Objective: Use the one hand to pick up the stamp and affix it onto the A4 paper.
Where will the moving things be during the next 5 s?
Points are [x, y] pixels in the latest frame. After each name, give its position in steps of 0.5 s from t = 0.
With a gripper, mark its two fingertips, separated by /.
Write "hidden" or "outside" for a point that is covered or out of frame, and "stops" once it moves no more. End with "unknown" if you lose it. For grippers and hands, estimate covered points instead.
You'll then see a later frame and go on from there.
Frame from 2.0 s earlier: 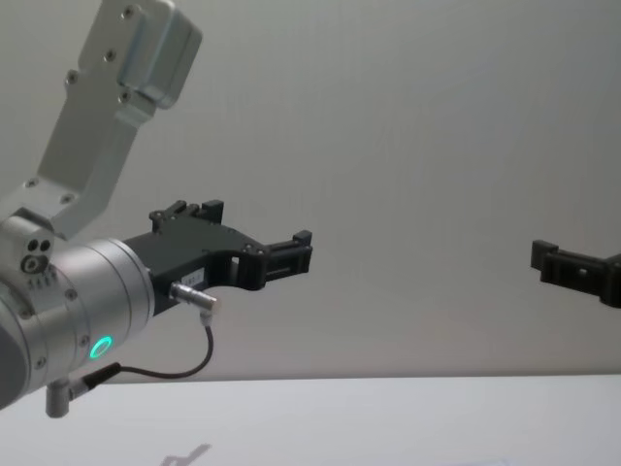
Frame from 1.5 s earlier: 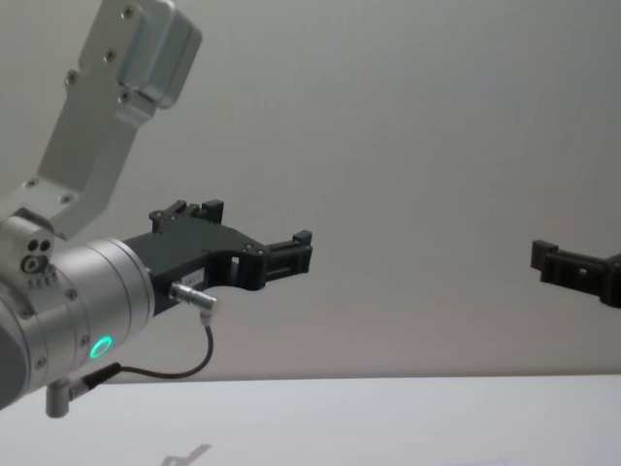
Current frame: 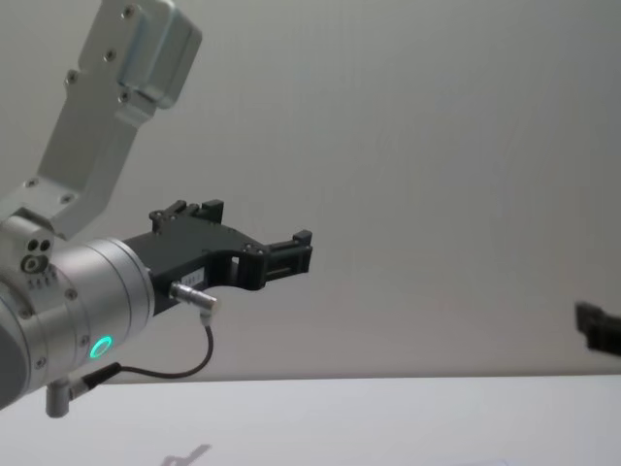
right gripper: [582, 316]/[619, 290] outside [616, 464]/[619, 442] outside outside outside outside outside outside [540, 355]/[568, 341] outside

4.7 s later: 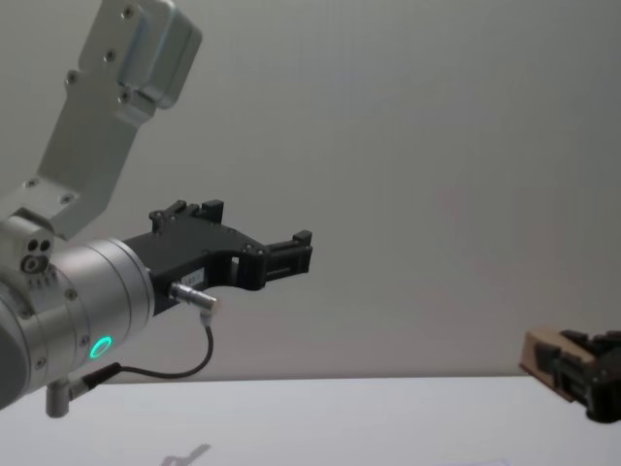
wooden stamp: [555, 364] hidden hidden hidden [495, 443] [541, 367] hidden hidden hidden [619, 459] [619, 461]
white grid paper: [481, 464] [481, 464] [481, 464] hidden [426, 458] [439, 459] stops
right gripper: [540, 355]/[568, 341] outside outside outside [492, 445]/[520, 443] [530, 361]/[556, 350] outside outside outside outside outside

